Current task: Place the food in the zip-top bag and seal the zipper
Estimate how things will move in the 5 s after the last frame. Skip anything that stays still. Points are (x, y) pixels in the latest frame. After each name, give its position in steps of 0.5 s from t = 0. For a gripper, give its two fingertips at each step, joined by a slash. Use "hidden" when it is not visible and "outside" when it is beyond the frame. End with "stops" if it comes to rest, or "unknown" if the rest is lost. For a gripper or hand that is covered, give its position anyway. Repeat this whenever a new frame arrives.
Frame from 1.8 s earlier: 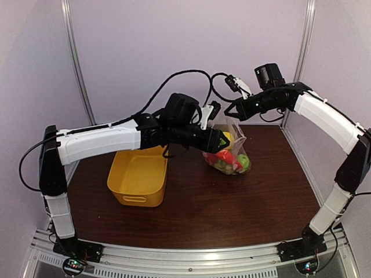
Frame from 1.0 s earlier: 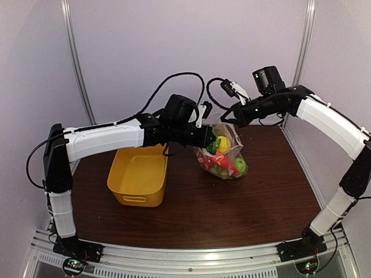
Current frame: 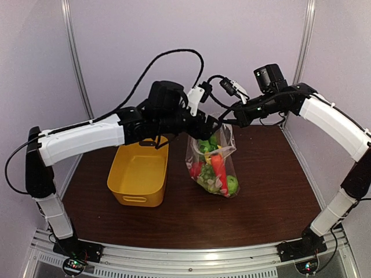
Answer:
clear zip-top bag: (212, 160) (213, 160) (221, 166) (221, 167) (221, 166) (220, 163) (220, 165) (218, 162) (218, 163) (217, 163) (221, 158)
green leafy vegetable: (208, 144) (210, 149) (220, 159) (220, 159) (220, 158) (217, 155) (219, 160) (220, 158) (220, 161) (220, 162) (222, 154)
yellow toy fruit: (212, 153) (213, 157) (213, 169) (213, 170) (214, 169) (213, 165) (214, 166) (214, 164) (215, 166) (213, 165) (213, 161)
orange toy carrot: (220, 172) (222, 176) (231, 173) (231, 173) (231, 172) (228, 171) (229, 176) (229, 175) (229, 175) (228, 175) (233, 169)
red toy fruit: (196, 170) (195, 176) (202, 193) (202, 194) (203, 192) (199, 188) (199, 188) (199, 186) (199, 186) (198, 185) (205, 185)
green toy apple: (231, 185) (231, 184) (227, 192) (227, 193) (227, 192) (222, 191) (221, 191) (220, 190) (220, 190) (219, 188) (225, 184)
robot's left gripper: (205, 116)/(221, 125) (176, 138)/(188, 158) (182, 151)/(188, 166) (191, 157)/(194, 172) (196, 156)/(198, 166) (198, 157)/(198, 157) (200, 157)/(200, 157) (199, 151)/(199, 151) stops
robot's right gripper: (220, 120)/(220, 120) (220, 125)/(220, 125) (224, 132)/(224, 132) (224, 132)/(224, 132) (224, 132)/(224, 132) (224, 131)/(224, 130) (235, 140)/(234, 136) (231, 173)/(229, 168) (232, 171)/(230, 163) (233, 175)/(232, 168) (232, 148)/(232, 148)

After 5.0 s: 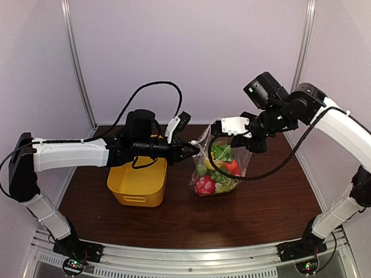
green leafy vegetable: (222, 153) (220, 140) stops
green toy apple: (226, 184) (231, 186) (231, 187) (227, 189) (223, 191) (223, 191) (223, 191) (222, 190) (222, 190) stops
robot's left gripper: (198, 151)/(198, 151) (198, 144)/(198, 144) (197, 143)/(197, 143) (198, 142)/(198, 142) (198, 142)/(198, 142) (198, 142)/(198, 142) (197, 143)/(197, 143) (195, 143)/(195, 143) (194, 134)/(199, 140) (203, 137)/(203, 137) (191, 135)/(191, 135)
robot's right gripper: (233, 145)/(233, 145) (245, 124)/(245, 124) (222, 125)/(223, 113) (199, 132)/(199, 121) (192, 135)/(192, 128) (190, 134)/(190, 130) (193, 132)/(193, 131) (205, 131)/(205, 130) (211, 129)/(211, 128) (212, 130)/(212, 129) (229, 126)/(229, 125)

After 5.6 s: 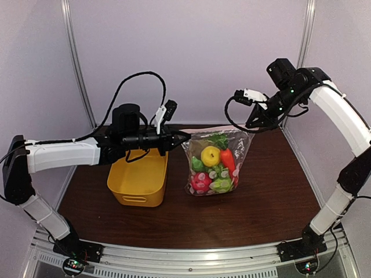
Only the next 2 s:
clear zip-top bag: (217, 159) (219, 149) (218, 145) (215, 172) (213, 188)
green leafy vegetable: (219, 141) (221, 131) (224, 136) (223, 181) (223, 206)
yellow toy fruit: (211, 156) (213, 146) (214, 146) (209, 183) (206, 203)
orange toy carrot: (229, 163) (231, 154) (231, 148) (231, 170) (231, 182)
red toy fruit: (201, 182) (202, 171) (205, 156) (208, 158) (210, 159)
green toy apple: (221, 184) (223, 174) (223, 160) (226, 161) (228, 162)
robot's left gripper: (189, 136)/(189, 136) (195, 129)/(195, 129) (199, 121)/(199, 121) (186, 113)/(196, 125) (138, 94)/(159, 103)
robot's right gripper: (249, 126)/(249, 125) (253, 122)/(253, 121) (253, 124)/(253, 123) (252, 123)/(258, 106) (269, 82)/(290, 80)

